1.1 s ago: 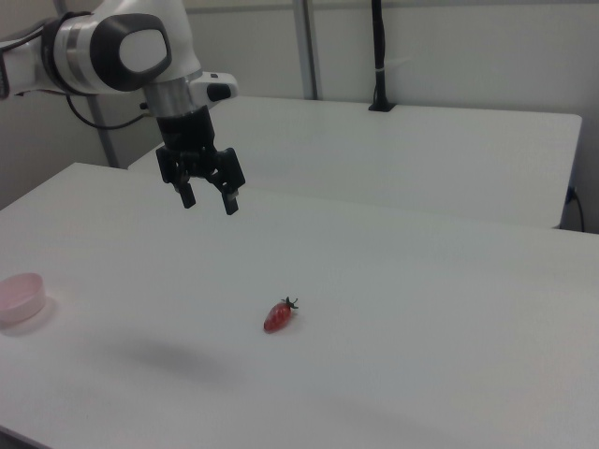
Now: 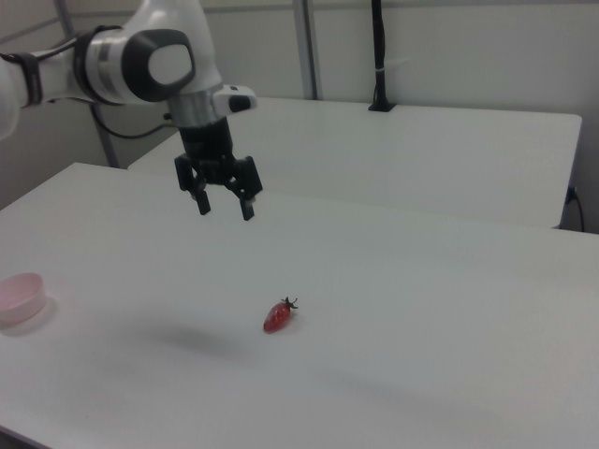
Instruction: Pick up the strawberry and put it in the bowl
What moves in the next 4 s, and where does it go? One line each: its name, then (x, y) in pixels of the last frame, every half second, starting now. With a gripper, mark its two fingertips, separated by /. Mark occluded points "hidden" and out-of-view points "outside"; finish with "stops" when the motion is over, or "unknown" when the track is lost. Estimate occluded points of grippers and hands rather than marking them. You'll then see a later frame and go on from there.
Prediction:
red strawberry: (279, 316) (279, 316) (279, 316) (277, 311) (271, 287) (264, 262) (175, 251) (69, 243) (23, 270)
gripper: (246, 217)/(206, 213) (296, 261)/(258, 255) (302, 297)/(265, 291) (289, 321)/(262, 317) (289, 320)/(273, 318) (281, 285)/(266, 283) (200, 211)/(183, 212) (75, 224)/(58, 225) (30, 279)/(12, 280)

